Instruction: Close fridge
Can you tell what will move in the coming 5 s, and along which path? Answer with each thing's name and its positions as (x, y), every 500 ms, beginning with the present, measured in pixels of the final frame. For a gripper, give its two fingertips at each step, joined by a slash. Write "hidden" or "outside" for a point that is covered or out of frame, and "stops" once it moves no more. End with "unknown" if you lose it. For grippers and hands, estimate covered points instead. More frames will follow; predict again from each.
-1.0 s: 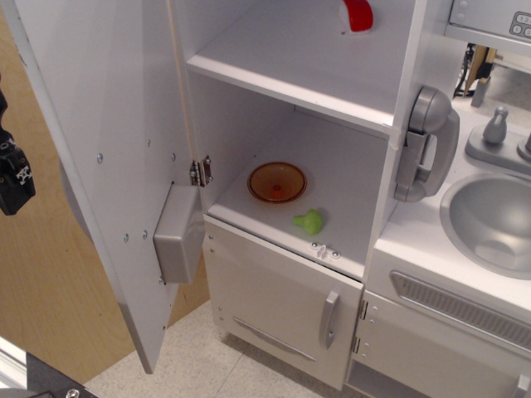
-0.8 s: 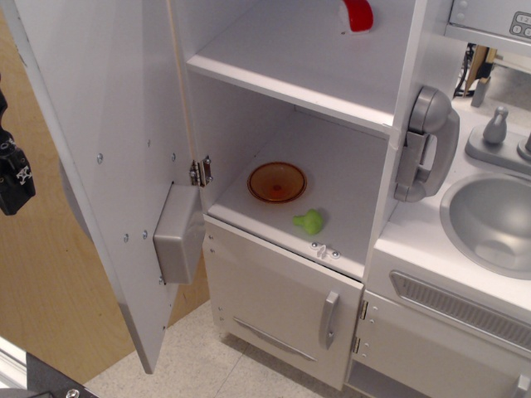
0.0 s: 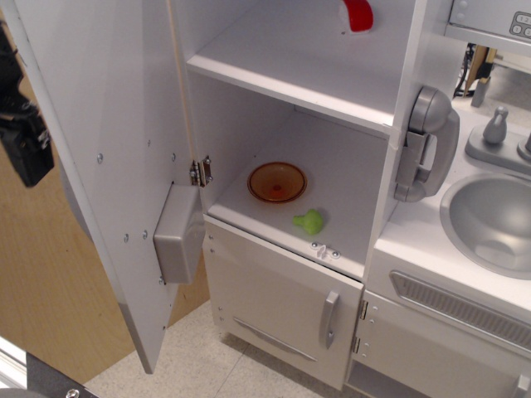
white fridge door with dispenser: (119, 139) (151, 145) (195, 155) (234, 151) (253, 144) (271, 136) (286, 129) stops
black robot gripper: (0, 169)/(30, 186) (22, 160)/(78, 174) (90, 146)/(153, 153) (144, 124)/(207, 128) (182, 125)/(241, 134) (205, 111)/(263, 119) (219, 85)/(277, 90) (223, 77)/(282, 81) (224, 80)/(282, 84) (224, 77)/(282, 79) (214, 68)/(274, 71)

